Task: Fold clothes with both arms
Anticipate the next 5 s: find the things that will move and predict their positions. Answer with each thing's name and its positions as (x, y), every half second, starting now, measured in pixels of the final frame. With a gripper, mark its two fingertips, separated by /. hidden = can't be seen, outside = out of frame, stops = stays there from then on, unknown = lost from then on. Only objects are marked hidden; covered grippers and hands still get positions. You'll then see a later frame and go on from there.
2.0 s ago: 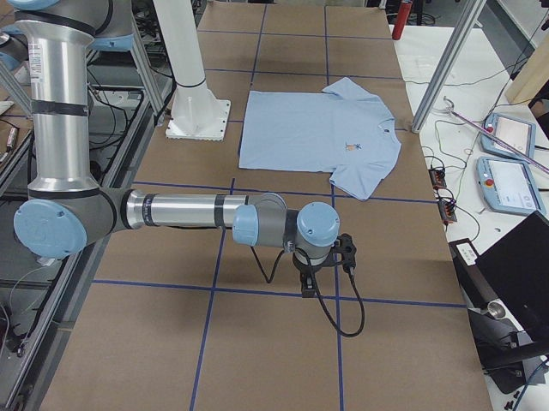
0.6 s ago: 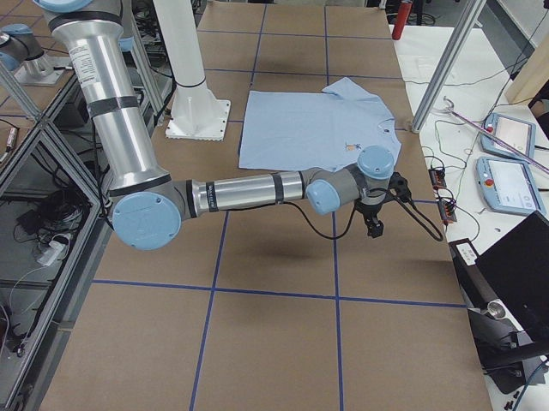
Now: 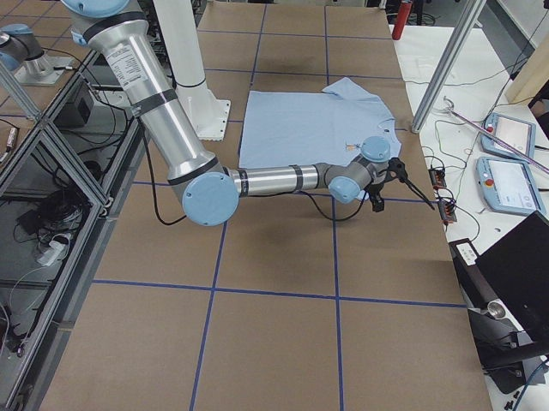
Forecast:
robot's left gripper: outside/(335, 3) outside/(336, 3) outside/(336, 3) outside/(336, 3) outside/(335, 3) outside/(335, 3) outside/(335, 3) outside/(335, 4) outside/(335, 3) outside/(338, 3) (349, 10)/(346, 17)
robot's right gripper: (365, 188)/(375, 208) (364, 180)/(371, 198) (364, 187)/(371, 204) (362, 191)/(367, 205) (361, 194)/(364, 203) (363, 193)/(364, 193) (366, 178)/(366, 178) (361, 149)/(361, 149) (363, 144)/(363, 144) (363, 140)/(365, 143) (358, 127)/(363, 140)

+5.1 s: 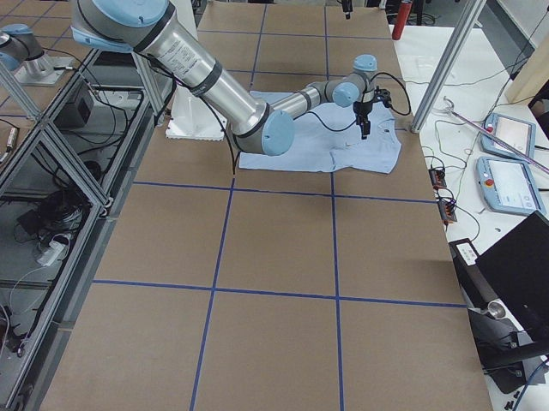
robot's left gripper: (350, 14)/(348, 21) (349, 44)/(349, 51) (344, 66)/(346, 75) (345, 73)/(346, 82) (345, 75)/(346, 84) (345, 77)/(346, 84) (346, 81)/(346, 82) (346, 82)/(346, 82) (356, 93)/(356, 93) (356, 107)/(357, 109) (354, 101)/(359, 110)
robot's right gripper: (358, 126)/(363, 139) (357, 125)/(360, 140) (360, 126)/(362, 141) (360, 126)/(362, 141) (360, 127)/(362, 142) (359, 127)/(361, 142) (359, 129)/(361, 144) (359, 134)/(361, 149) (359, 133)/(361, 149) (358, 140)/(361, 157) (357, 140)/(359, 157)

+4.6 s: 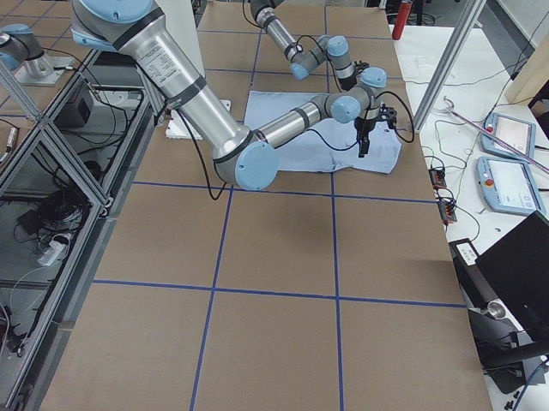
robot's left gripper: (355, 106)/(357, 111) (351, 100)/(355, 108) (330, 81)/(332, 88) (314, 62)/(315, 69) (310, 60)/(311, 66) (310, 60)/(310, 66) (310, 60)/(310, 66) (310, 60)/(310, 66) (310, 60)/(310, 66) (309, 60)/(310, 66) (287, 71)/(288, 78)
robot's right gripper: (358, 141)/(361, 157) (354, 140)/(356, 157) (315, 138)/(314, 156) (265, 144)/(261, 160) (247, 151)/(242, 166) (244, 156)/(239, 170) (242, 161)/(239, 170) (242, 162)/(238, 171) (241, 164)/(239, 171) (240, 164)/(240, 165) (243, 156)/(242, 156)

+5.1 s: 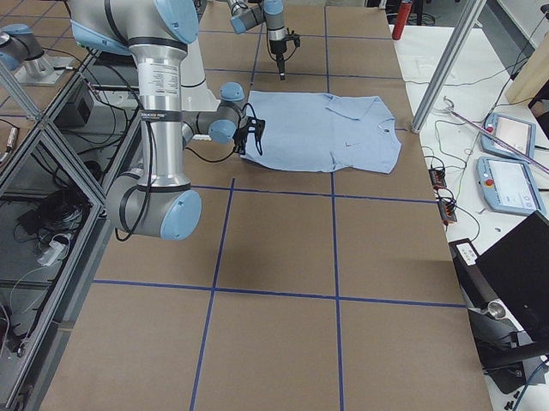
light blue t-shirt: (322, 132) (322, 132) (322, 132) (323, 132) (323, 132) (323, 132) (319, 131) (310, 129) (301, 128) (296, 128) (303, 128)
robot's left gripper: (282, 74)/(283, 81) (255, 86)/(258, 95) (250, 88)/(254, 97) (250, 89)/(253, 98) (250, 91)/(253, 98) (251, 93)/(252, 97) (251, 94)/(251, 94) (244, 87)/(244, 87) (229, 78)/(229, 78) (225, 74)/(225, 74) (244, 70)/(244, 70)
robot's right gripper: (243, 154)/(243, 154) (246, 150)/(246, 151) (248, 150)/(248, 150) (249, 150)/(249, 150) (249, 150)/(249, 150) (250, 150)/(250, 151) (250, 151)/(250, 151) (243, 149)/(242, 149) (222, 148)/(221, 149) (213, 141)/(213, 142) (249, 137)/(249, 138)

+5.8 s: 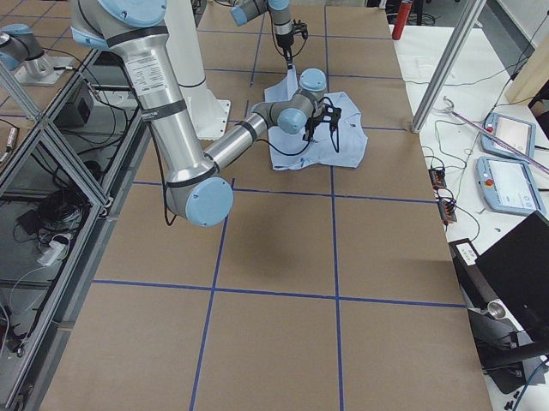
light blue t-shirt: (314, 128) (320, 128) (322, 128) stops
robot's left gripper: (290, 70)/(290, 70) (312, 71)/(312, 72) (328, 77)/(328, 78) (334, 82)/(334, 82) (339, 83)/(339, 83) (342, 84)/(342, 84) (343, 84)/(343, 85) (341, 80)/(345, 87) (340, 77)/(345, 86) stops
robot's right gripper: (310, 140)/(310, 140) (336, 140)/(336, 140) (355, 147)/(355, 147) (359, 155)/(359, 155) (363, 153)/(363, 153) (365, 154)/(364, 154) (364, 152)/(364, 152) (364, 148)/(361, 156) (343, 141)/(340, 159) (312, 149)/(309, 167) (304, 154)/(301, 171)

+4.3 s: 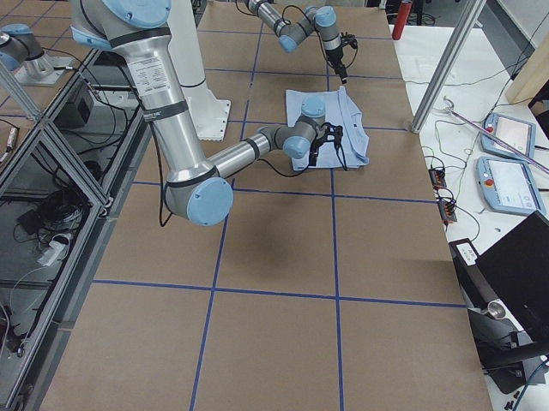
light blue t-shirt: (326, 129) (326, 129) (326, 129) (323, 130) (302, 139) (289, 142) (276, 145) (268, 147) stops
robot's left gripper: (338, 75)/(344, 84) (337, 75)/(343, 84) (337, 75)/(343, 84) (337, 75)/(343, 84) (337, 74)/(343, 83) (336, 73)/(342, 82) (324, 79)/(330, 87) (291, 93)/(299, 100) (278, 97)/(286, 104) (274, 99)/(281, 105) (273, 101)/(279, 107)
robot's right gripper: (318, 146)/(315, 164) (305, 153)/(303, 171) (302, 159)/(300, 170) (292, 165)/(292, 165) (245, 159)/(245, 159) (207, 149)/(206, 150) (223, 129)/(221, 144) (259, 117)/(257, 137) (269, 114)/(267, 134) stops

